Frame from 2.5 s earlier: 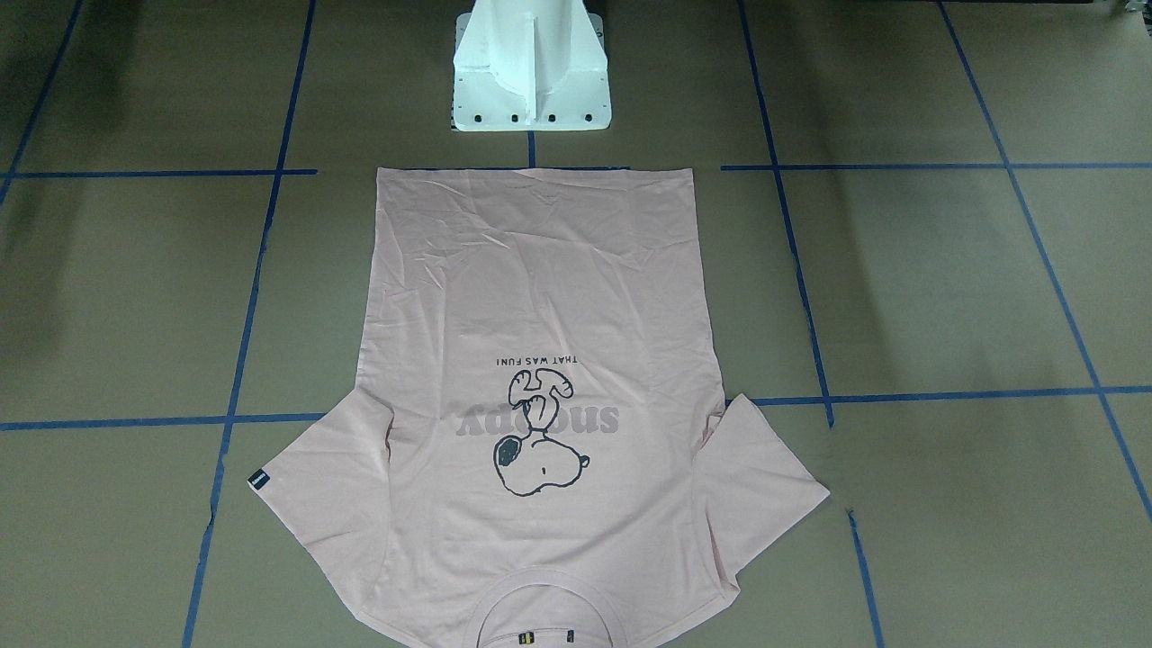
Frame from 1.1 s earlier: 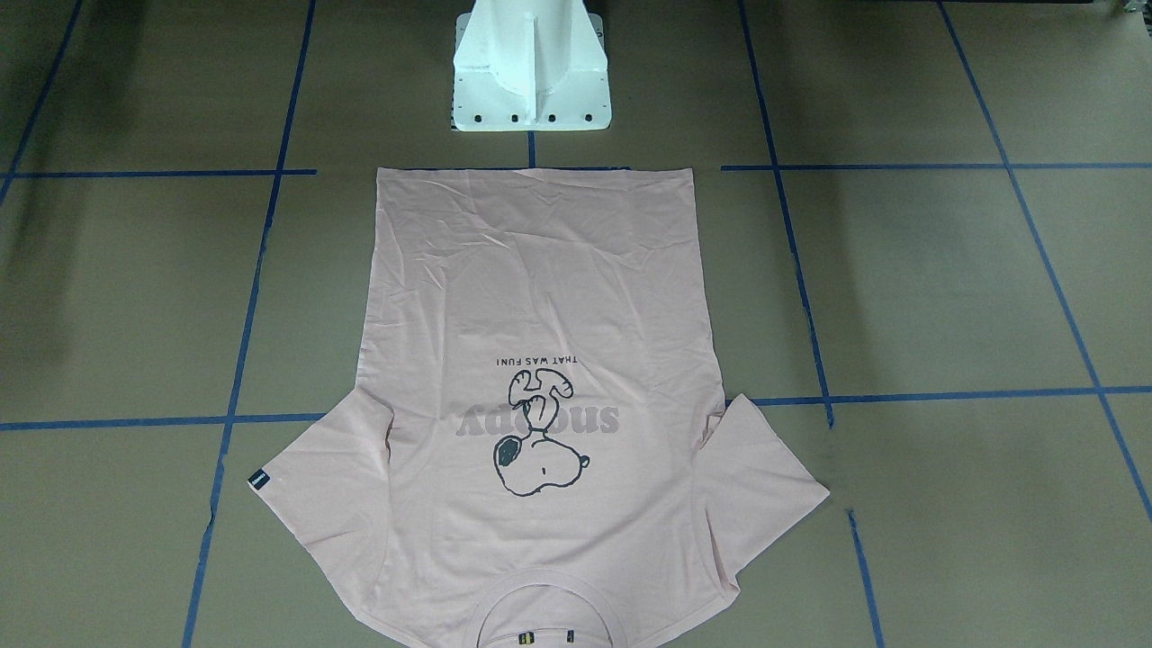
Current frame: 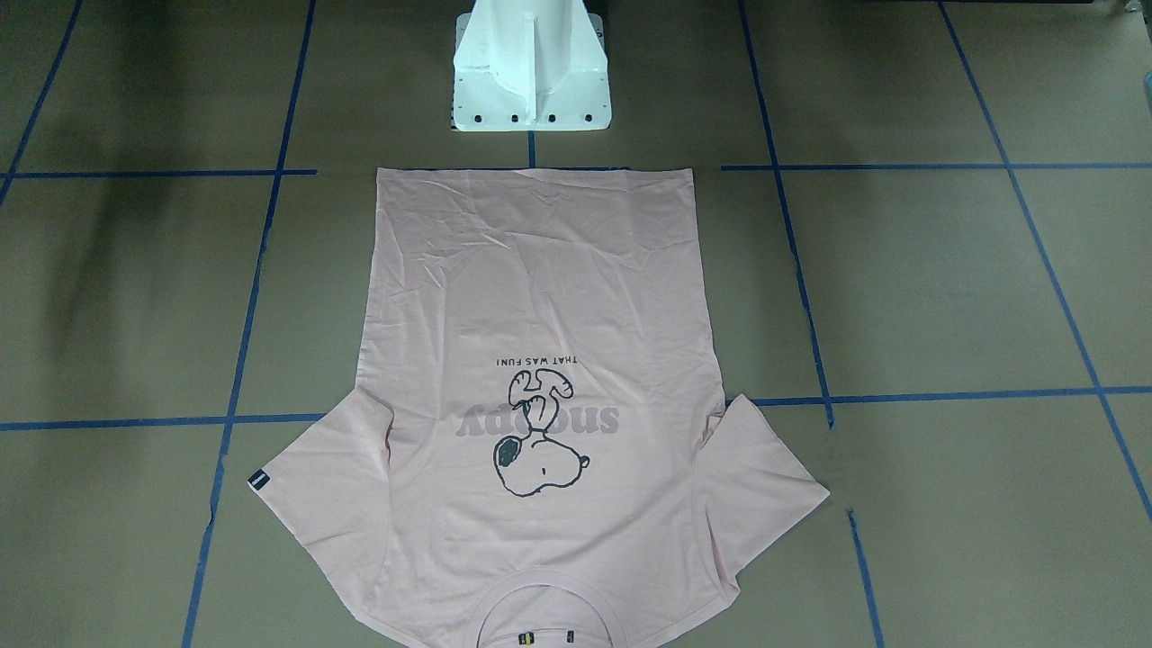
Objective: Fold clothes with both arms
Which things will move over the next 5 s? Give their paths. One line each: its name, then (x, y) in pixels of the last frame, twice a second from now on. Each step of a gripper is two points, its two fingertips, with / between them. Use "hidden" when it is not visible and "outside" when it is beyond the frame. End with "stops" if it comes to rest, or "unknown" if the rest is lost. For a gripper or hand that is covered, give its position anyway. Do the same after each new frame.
robot's left gripper: outside outside/(1141, 305) outside/(1129, 305) outside/(1128, 305) outside/(1129, 306) outside/(1130, 306) outside/(1130, 306) outside/(1130, 303) outside/(1130, 303) outside/(1128, 305) (1099, 360)/(1022, 324)
robot's right gripper: outside (136, 458)/(57, 466) (248, 486)/(197, 489) (274, 485)/(229, 487) (279, 485)/(235, 486) (278, 484)/(242, 485) (266, 485)/(264, 485) (328, 482)/(326, 482) (408, 475)/(402, 474) (444, 478)/(403, 471) (409, 477)/(330, 480)

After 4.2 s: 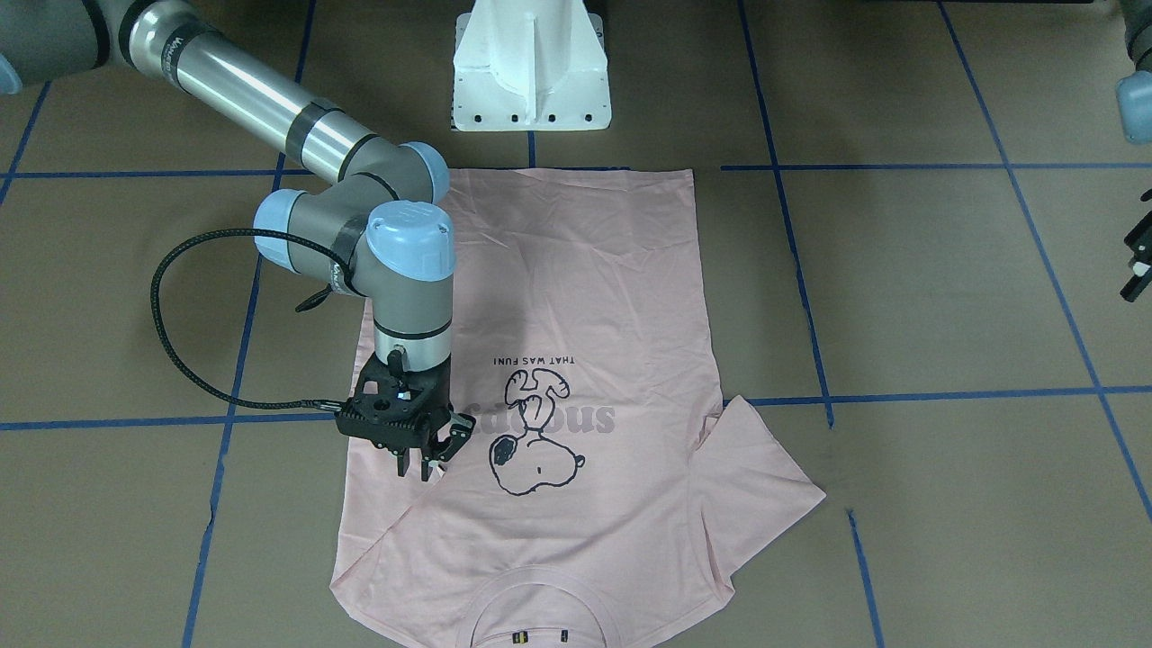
robot's left gripper: outside/(1130, 303) outside/(1092, 311) (1018, 378)/(950, 348) (881, 447)/(832, 437) (845, 496)/(807, 492) (836, 505)/(800, 503) (824, 502)/(798, 500) (805, 499)/(805, 499) (776, 485)/(776, 485) (694, 469)/(694, 469) (663, 490)/(663, 490)
robot's right gripper: (423, 475)/(409, 472) (448, 477)/(380, 472) (313, 466)/(228, 480) (183, 424)/(96, 450) (174, 423)/(85, 448) stops

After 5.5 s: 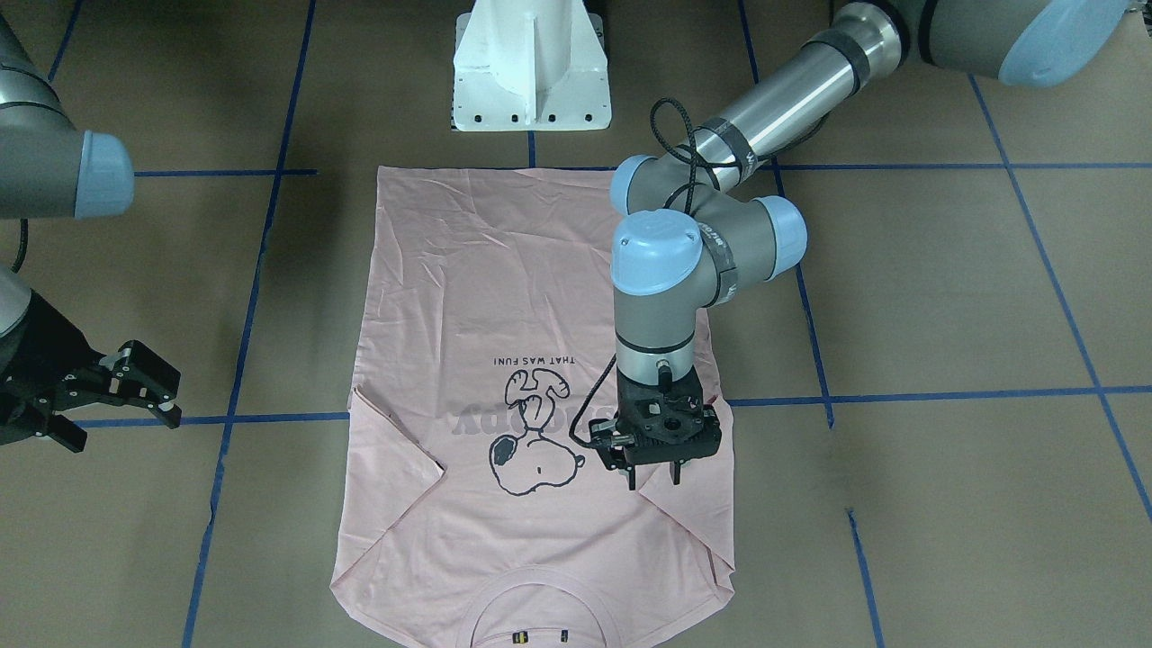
robot's left gripper: (669, 481)/(634, 485) (691, 393)/(618, 387) (684, 278)/(619, 262) (693, 207)/(637, 196) (700, 186)/(659, 183) (694, 179)/(660, 177) (694, 179)/(666, 177) (701, 179)/(674, 178) (693, 179)/(676, 178) (683, 177)/(682, 177) (679, 175)/(678, 175)
robot's right gripper: (177, 420)/(90, 442) (261, 355)/(184, 366) (360, 249)/(296, 253) (410, 177)/(354, 179) (415, 169)/(359, 172) (415, 170)/(359, 173) (415, 170)/(359, 173) (415, 171)/(359, 173) (414, 171)/(359, 174) (414, 171)/(359, 173) (404, 177)/(367, 173)

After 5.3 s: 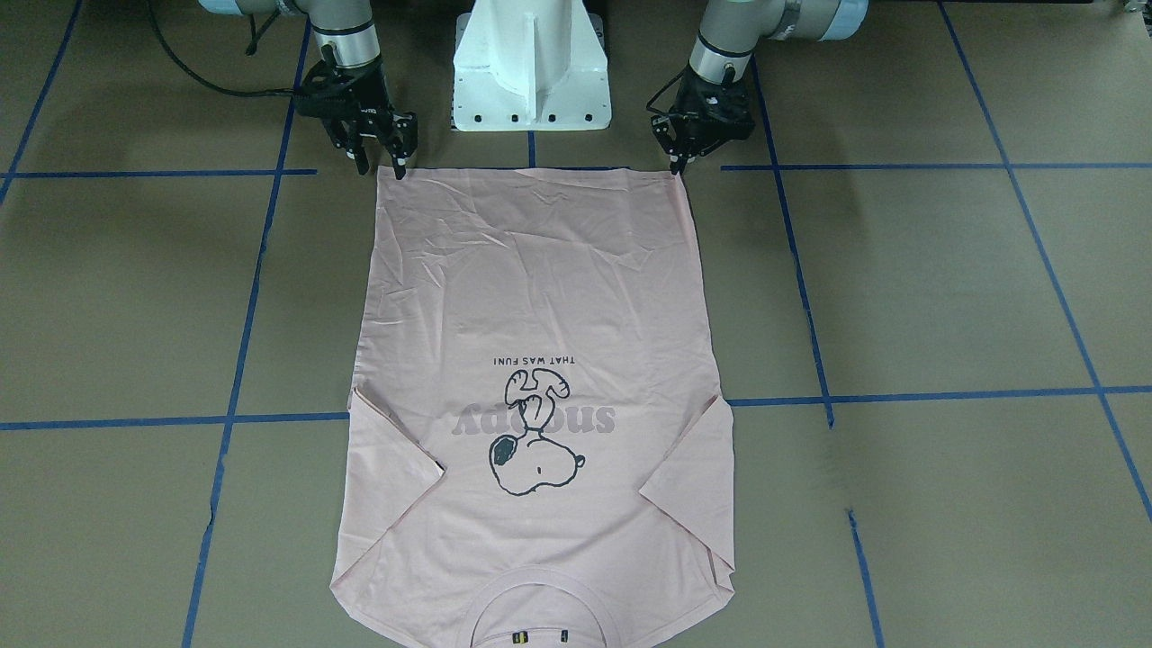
pink Snoopy T-shirt: (535, 423) (535, 423) (535, 423) (526, 381) (516, 330) (509, 300) (509, 314) (509, 328) (510, 346) (511, 365) (512, 378)
robot's left gripper: (674, 173)/(674, 173) (673, 173)/(672, 173) (673, 173)/(673, 173) (671, 171)/(670, 171) (664, 126)/(664, 126) (678, 17)/(677, 17) (672, 59)/(671, 59) (681, 147)/(680, 147) (704, 265)/(703, 265) (699, 359)/(698, 359) (711, 402)/(710, 402)
robot's right gripper: (401, 177)/(367, 173) (397, 179)/(369, 174) (392, 176)/(377, 174) (387, 172)/(386, 171) (366, 111)/(365, 110) (328, 14)/(327, 14) (326, 38)/(325, 38) (334, 127)/(332, 127) (345, 228)/(343, 228) (326, 323)/(324, 323) (338, 391)/(337, 390)

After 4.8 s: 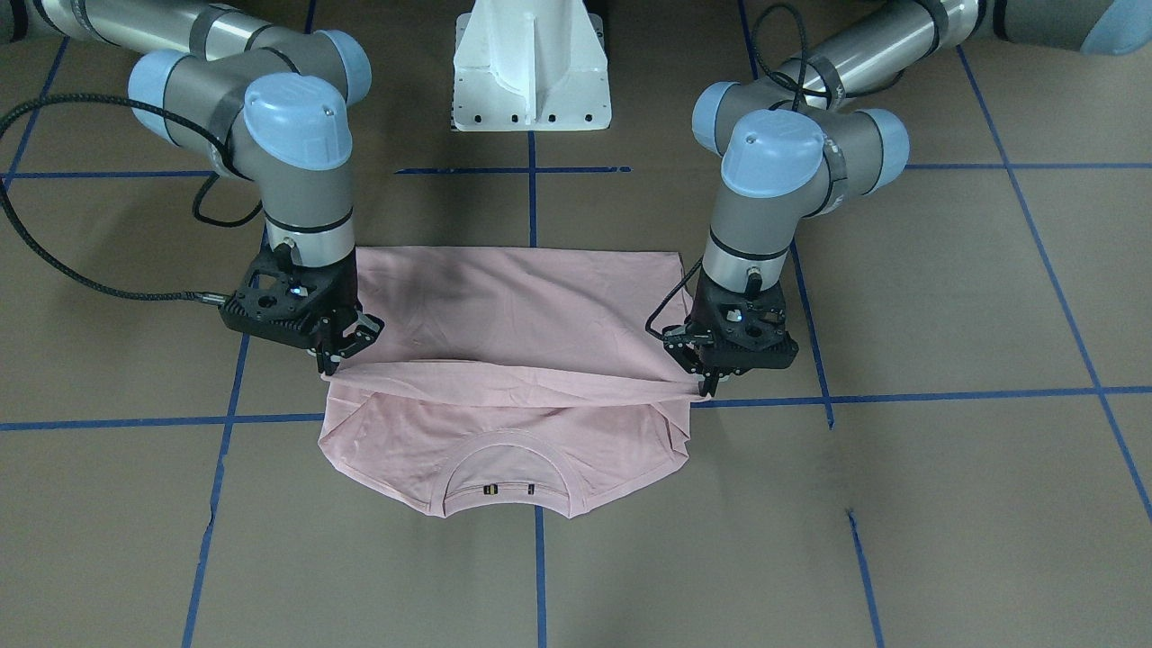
pink Snoopy T-shirt: (511, 376) (514, 380) (518, 384) (518, 385) (518, 385) (518, 385) (518, 385) (518, 385) (520, 386) (548, 403) (577, 420)
robot's left gripper: (705, 391)/(704, 391) (715, 419)/(714, 419) (714, 442)/(713, 442) (713, 447)/(712, 446) (717, 439)/(695, 436) (758, 350)/(693, 335) (731, 297)/(689, 290) (702, 283)/(674, 278) (690, 280)/(674, 278) (689, 287)/(689, 287) (771, 375)/(771, 375)
robot's right gripper: (330, 368)/(329, 367) (337, 408)/(336, 408) (323, 422)/(322, 422) (321, 436)/(319, 435) (330, 444)/(290, 439) (322, 402)/(241, 408) (303, 376)/(223, 384) stops

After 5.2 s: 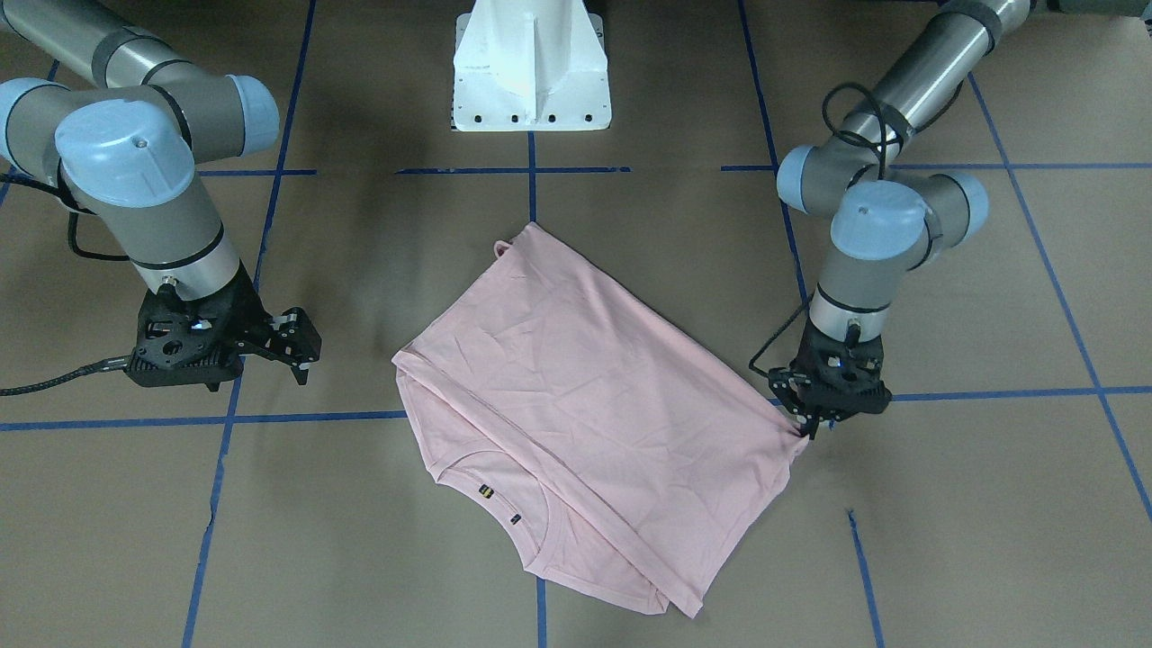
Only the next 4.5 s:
pink Snoopy T-shirt: (589, 427) (618, 446) (647, 465) (661, 473) (661, 473) (661, 473) (661, 473) (657, 472) (642, 462) (619, 446)
robot's left gripper: (802, 429)/(801, 429) (856, 541)/(855, 541) (904, 563)/(864, 553) (923, 559)/(842, 537) (921, 558)/(840, 535) (923, 556)/(842, 533) (924, 553)/(844, 531) (925, 552)/(844, 530) (923, 552)/(842, 530) (916, 551)/(834, 529)
robot's right gripper: (302, 378)/(222, 385) (305, 379)/(225, 385) (367, 385)/(293, 386) (463, 427)/(408, 422) (507, 428)/(467, 424) (510, 427)/(475, 422) (509, 421)/(482, 418) (503, 422)/(485, 420) (497, 419)/(495, 419) (476, 381)/(475, 381)

